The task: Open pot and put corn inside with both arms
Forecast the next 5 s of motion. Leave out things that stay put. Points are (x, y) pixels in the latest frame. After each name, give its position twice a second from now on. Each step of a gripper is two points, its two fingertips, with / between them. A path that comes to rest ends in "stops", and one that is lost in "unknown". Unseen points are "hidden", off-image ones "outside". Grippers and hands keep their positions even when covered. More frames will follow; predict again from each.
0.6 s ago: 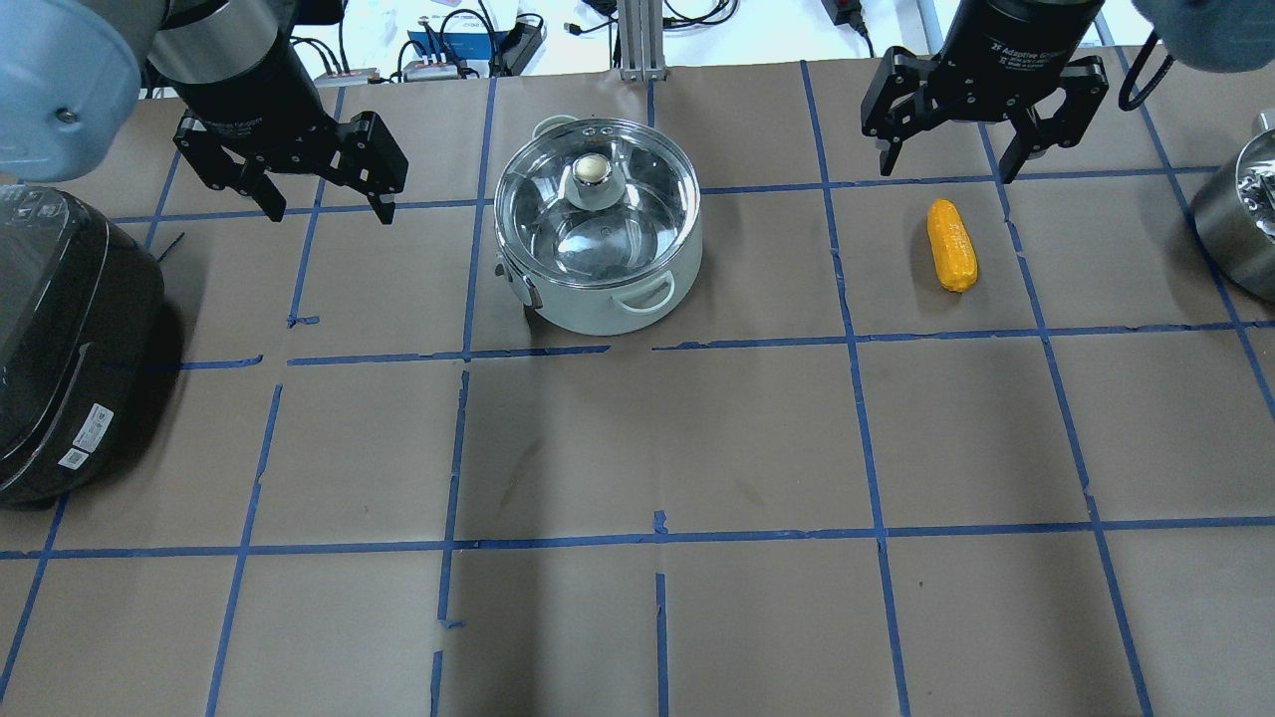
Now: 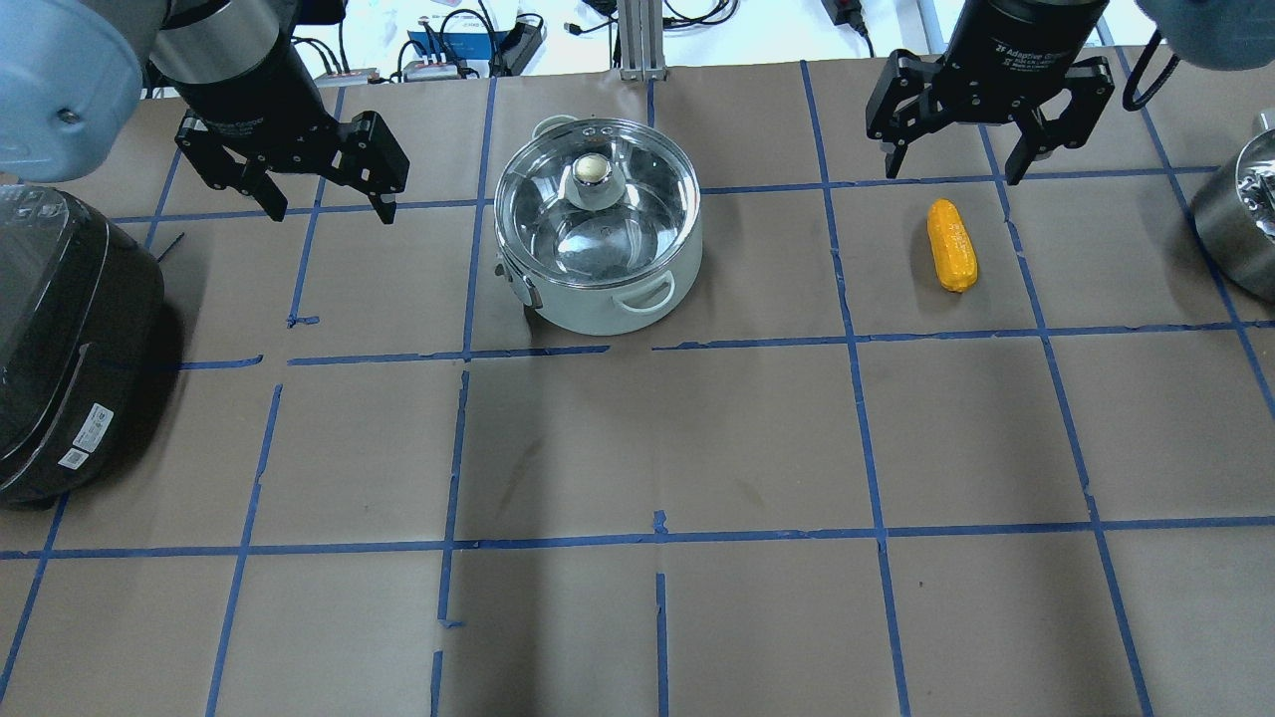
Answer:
glass pot lid: (596, 199) (596, 199) (596, 199) (596, 199) (596, 199) (596, 199) (596, 198) (589, 190) (546, 169) (407, 162) (382, 204)
yellow corn cob: (952, 245) (952, 245) (952, 245) (952, 245) (952, 245) (952, 245) (955, 242) (961, 225) (948, 181) (774, 153) (624, 191)
robot's left gripper: (289, 215)/(389, 216) (301, 201)/(398, 203) (426, 155)/(515, 158) (516, 160)/(598, 157) (548, 165)/(625, 162) (554, 170)/(627, 167) (568, 172)/(616, 170) (569, 161)/(610, 159) (515, 132)/(559, 130) (368, 121)/(410, 119) (352, 175)/(390, 171)
robot's right gripper: (893, 172)/(1003, 178) (893, 171)/(1003, 178) (904, 149)/(1013, 153) (963, 129)/(1061, 133) (927, 190)/(1003, 193) (915, 235)/(982, 235) (922, 245)/(966, 245) (946, 222)/(977, 221) (918, 175)/(953, 173) (753, 147)/(788, 141) (599, 188)/(632, 185)

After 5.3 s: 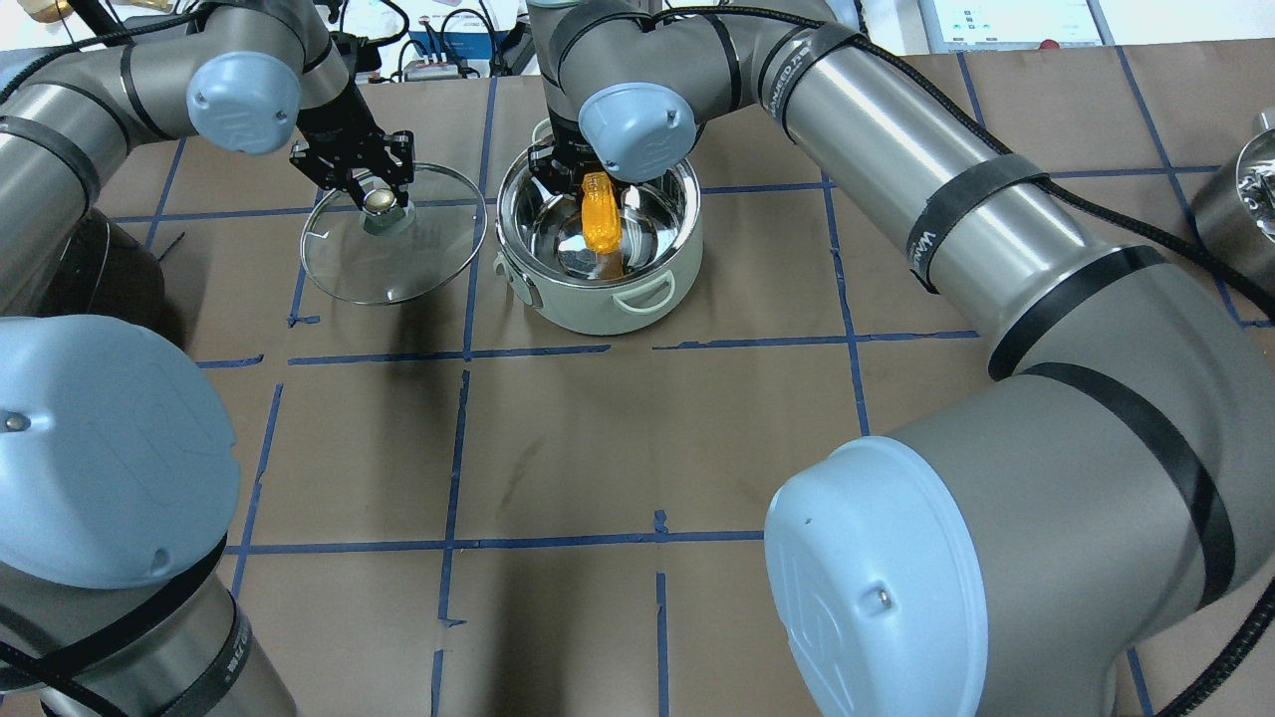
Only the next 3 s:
yellow corn cob: (600, 209) (603, 234) stops
robot's left gripper: (367, 206)/(403, 203) (371, 223)/(406, 220) (361, 222)/(407, 218) (305, 185)/(380, 177) (255, 164)/(349, 155) (265, 166)/(362, 157) (271, 170)/(366, 161)
robot's right gripper: (585, 207)/(617, 204) (588, 232)/(620, 229) (579, 208)/(645, 201) (688, 134)/(777, 132) (829, 192)/(935, 194) (853, 215)/(960, 220) (851, 215)/(958, 220)

